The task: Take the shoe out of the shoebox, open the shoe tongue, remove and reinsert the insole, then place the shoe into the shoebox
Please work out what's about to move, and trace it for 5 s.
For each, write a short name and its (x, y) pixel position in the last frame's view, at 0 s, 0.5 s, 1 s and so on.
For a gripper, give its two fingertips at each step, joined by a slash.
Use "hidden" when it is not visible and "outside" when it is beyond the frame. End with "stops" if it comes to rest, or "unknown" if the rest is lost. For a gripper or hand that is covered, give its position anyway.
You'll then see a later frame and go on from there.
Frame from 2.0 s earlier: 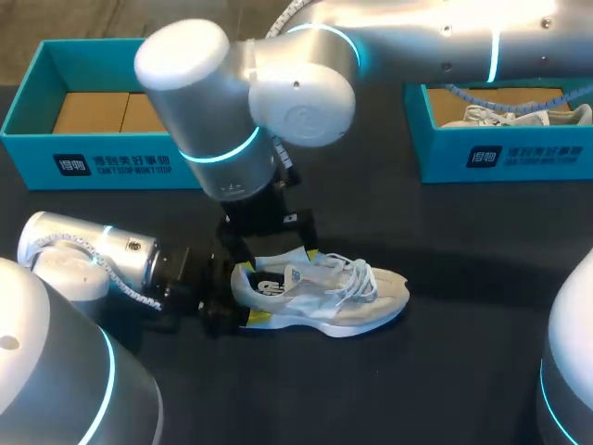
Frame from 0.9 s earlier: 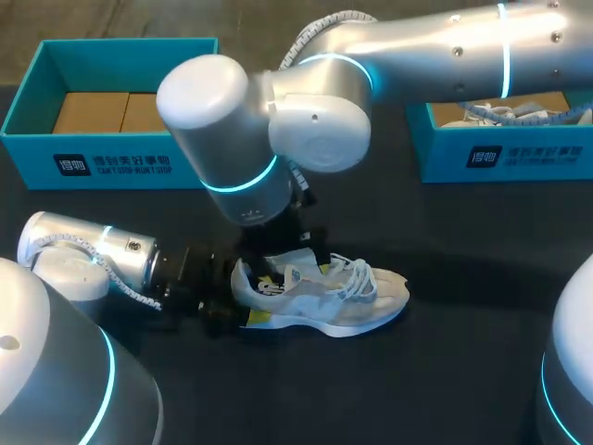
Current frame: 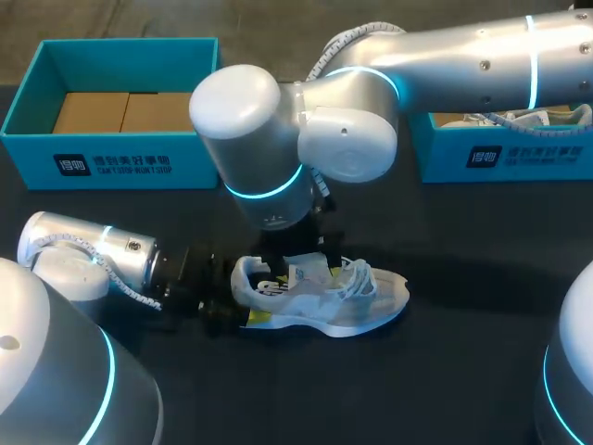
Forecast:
robot's right gripper: (292, 280)/(330, 273) (299, 274)/(325, 270) (297, 282)/(321, 278) (301, 278)/(318, 276) (308, 272)/(319, 272) (328, 267)/(329, 268) (364, 268)/(365, 269) (401, 278)/(402, 278) (395, 274)/(409, 287) (349, 245)/(397, 272) (320, 243)/(355, 246)

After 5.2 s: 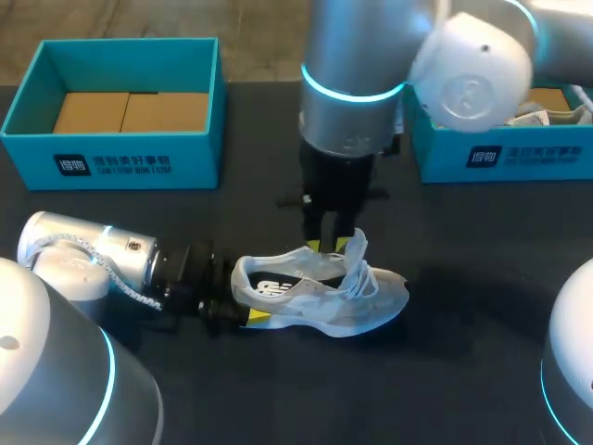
robot's right gripper: (316, 249)/(333, 248) (312, 245)/(312, 245) (293, 254)/(293, 254) (299, 252)/(299, 252) (288, 265)/(288, 265) (294, 280)/(294, 280) (309, 286)/(309, 286) (321, 293)/(326, 276) (319, 300)/(323, 283) (317, 309)/(320, 296) (315, 308)/(316, 305)

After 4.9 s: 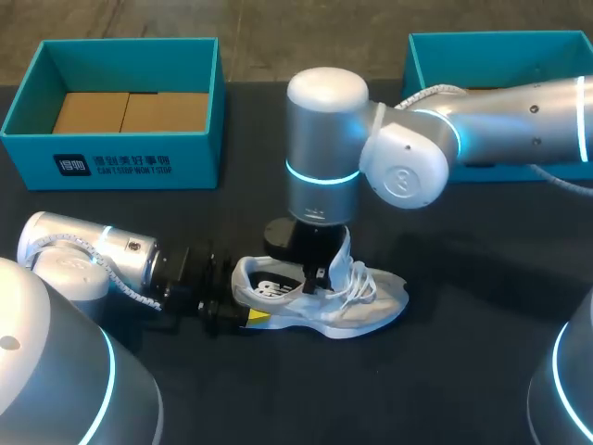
robot's right gripper: (315, 308)/(316, 305) (314, 302)/(315, 300) (325, 292)/(326, 289) (331, 287)/(331, 284) (326, 291)/(329, 271) (320, 288)/(323, 270) (305, 284)/(307, 266) (297, 280)/(300, 263) (294, 279)/(298, 264) (289, 277)/(292, 261) (286, 267)/(287, 253)

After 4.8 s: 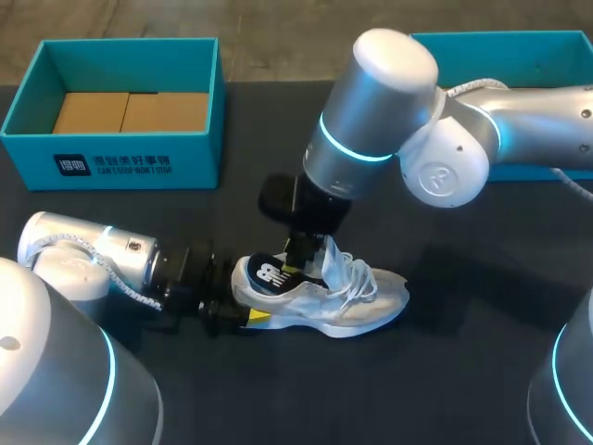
black insole: (318, 287) (318, 287) (318, 287) (318, 288) (318, 288) (318, 289) (317, 289) (312, 287) (306, 284) (299, 282) (298, 282)
robot's right gripper: (288, 270)/(290, 255) (280, 263)/(280, 251) (277, 260)/(275, 249) (271, 255)/(268, 247) (269, 264)/(267, 257) (269, 264)/(266, 257) (265, 267)/(264, 262) (259, 260)/(258, 260) (257, 258)/(257, 258) (242, 257)/(242, 257) (244, 260)/(237, 251)

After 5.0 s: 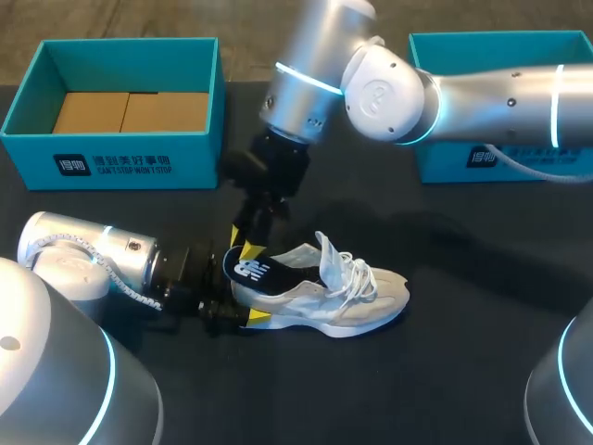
black insole: (298, 282) (298, 282) (298, 282) (298, 282) (297, 280) (295, 278) (293, 276) (290, 270) (285, 262) (274, 249) (272, 213)
robot's right gripper: (244, 260)/(237, 251) (264, 257)/(258, 249) (265, 267)/(260, 260) (266, 272)/(261, 266) (265, 279)/(261, 274) (262, 280)/(261, 279) (258, 270)/(258, 269) (257, 254)/(256, 253) (255, 243)/(254, 242) (240, 227)/(239, 226) (244, 192)/(243, 191)

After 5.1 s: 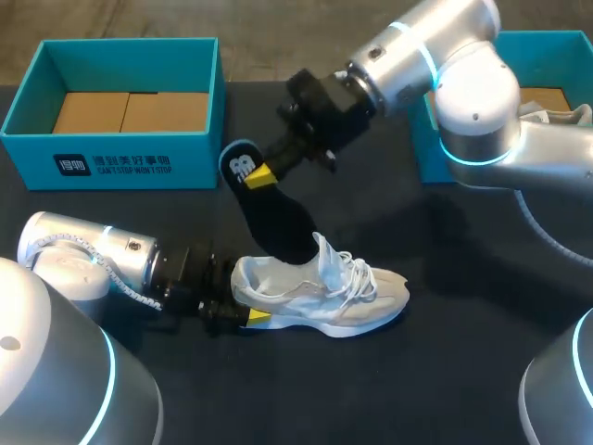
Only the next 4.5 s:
black insole: (271, 206) (282, 191) (283, 164) (284, 136) (308, 130) (345, 129) (389, 132) (412, 140) (436, 162) (461, 184)
robot's right gripper: (246, 184)/(245, 182) (263, 171)/(262, 170) (239, 132)/(239, 130) (263, 101)/(262, 99) (290, 114)/(290, 112) (333, 81)/(333, 80) (381, 91)/(381, 90) (412, 97)/(412, 96) (453, 122)/(453, 121) (454, 133)/(454, 132)

